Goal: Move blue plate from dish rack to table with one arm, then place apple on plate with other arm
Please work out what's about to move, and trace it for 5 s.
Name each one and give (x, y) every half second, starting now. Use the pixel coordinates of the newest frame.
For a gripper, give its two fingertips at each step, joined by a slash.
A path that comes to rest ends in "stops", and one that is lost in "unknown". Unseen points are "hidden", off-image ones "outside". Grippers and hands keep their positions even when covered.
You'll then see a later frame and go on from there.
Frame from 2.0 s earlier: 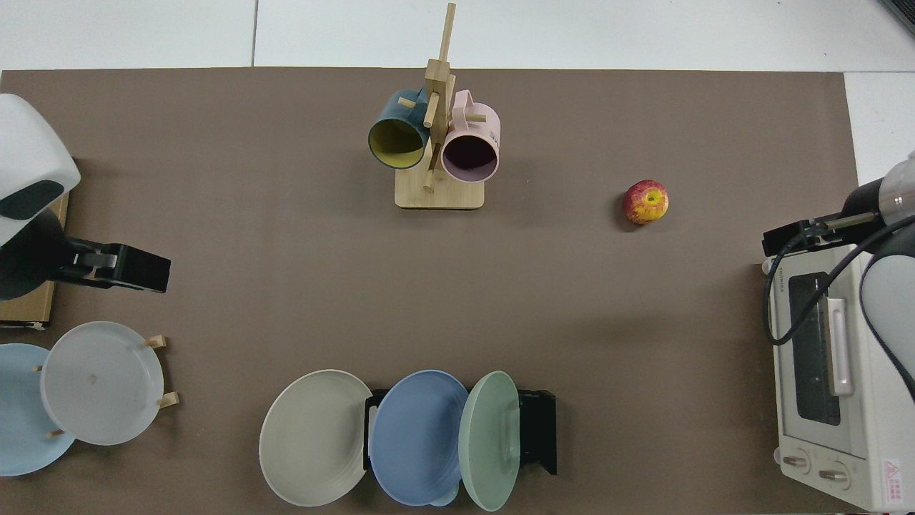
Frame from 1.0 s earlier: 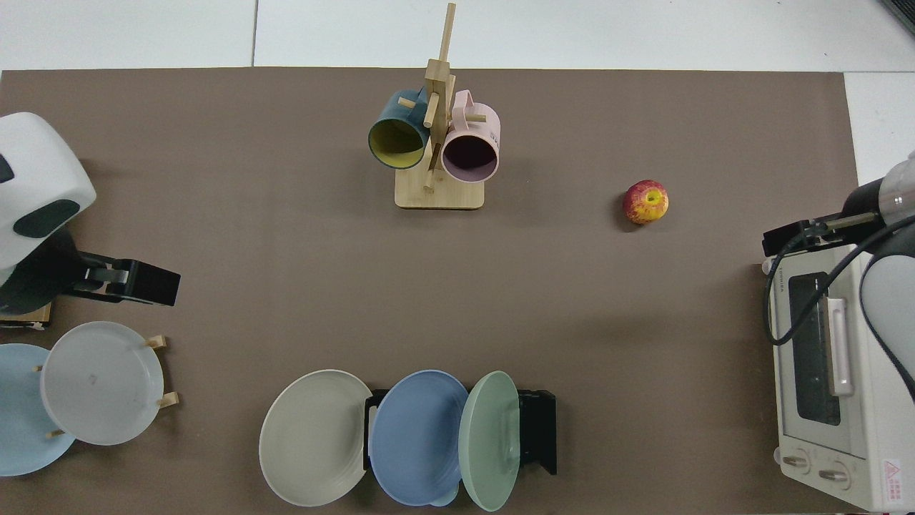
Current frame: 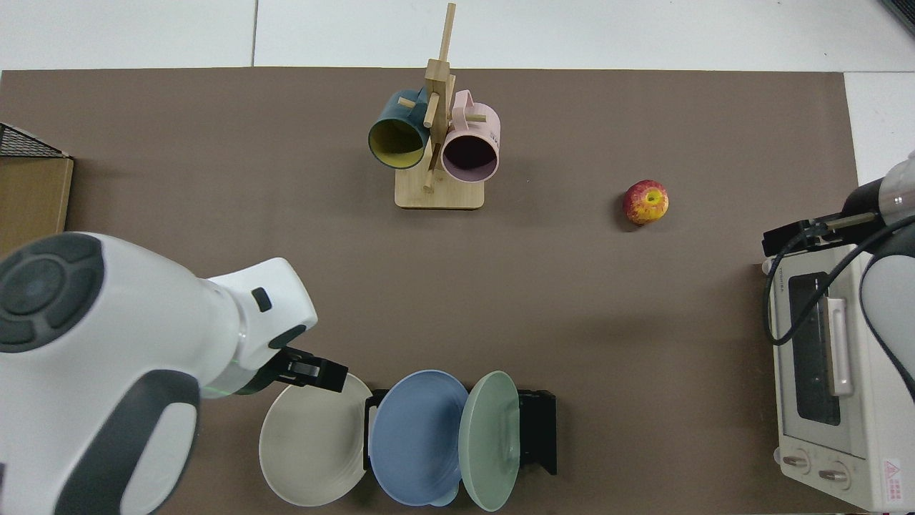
blue plate: (419, 438) (419, 438) (419, 438) (420, 438) (419, 434) (390, 409) (348, 359) (354, 305) (383, 273) (415, 283) (430, 297)
robot's left gripper: (332, 378)/(265, 361) (356, 398)/(295, 383) (398, 430)/(344, 413) (421, 449)/(374, 432) (403, 440)/(395, 437) (366, 416)/(358, 413) (321, 370)/(312, 368) (329, 317)/(321, 317) (360, 284)/(354, 284) (396, 292)/(389, 293) (404, 300)/(358, 299)
robot's right gripper: (837, 238)/(768, 249) (837, 238)/(768, 249) (837, 238)/(768, 249) (837, 238)/(768, 249) (837, 238)/(769, 249) (837, 238)/(769, 249) (837, 238)/(768, 249) (839, 238)/(771, 248) (841, 236)/(772, 247) (811, 229)/(751, 235) (713, 196)/(661, 201)

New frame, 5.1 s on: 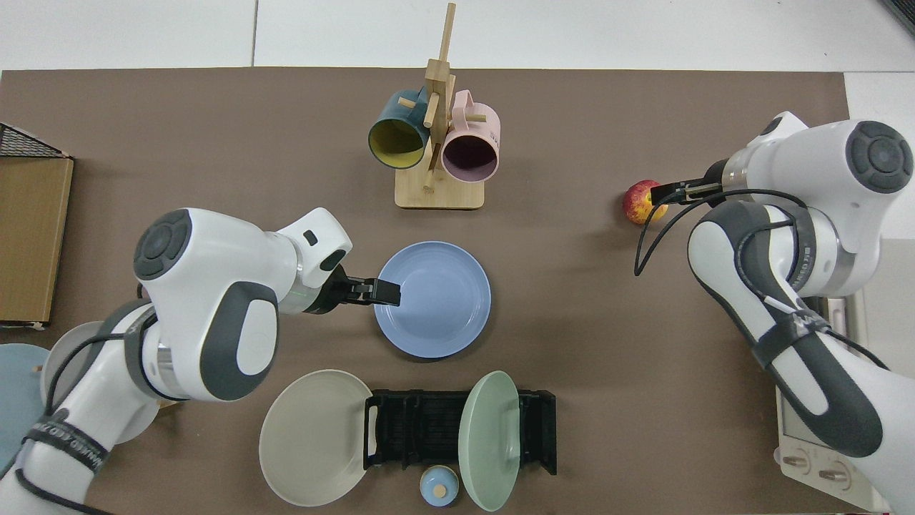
red-yellow apple: (645, 202) (645, 202) (645, 202) (645, 201) (627, 197) (538, 204) (456, 238) (424, 272) (428, 297) stops
robot's left gripper: (397, 299)/(349, 297) (271, 291)/(201, 281) (213, 264)/(130, 253) (203, 277)/(120, 267) (182, 279)/(99, 272) (182, 280)/(97, 273) (173, 282)/(86, 276) stops
robot's right gripper: (706, 193)/(656, 198) (675, 185)/(628, 188) (667, 185)/(621, 190) (662, 198)/(617, 203) (651, 191)/(617, 193) (552, 198)/(515, 195) (470, 232)/(431, 231) (436, 269)/(398, 267) (446, 297)/(409, 295) (457, 300)/(411, 296) (480, 264)/(429, 252)

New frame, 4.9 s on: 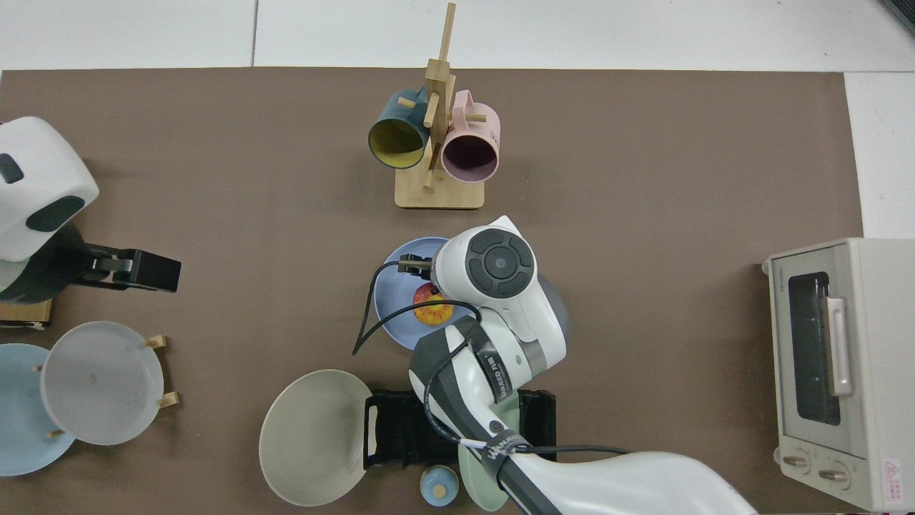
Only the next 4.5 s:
robot's right gripper: (468, 278)/(418, 268) (573, 216)/(520, 201) (713, 217)/(654, 209) (839, 252)/(774, 246) (885, 268)/(815, 263) (877, 263)/(807, 260) (887, 261)/(817, 256) (883, 260)/(812, 256) stops

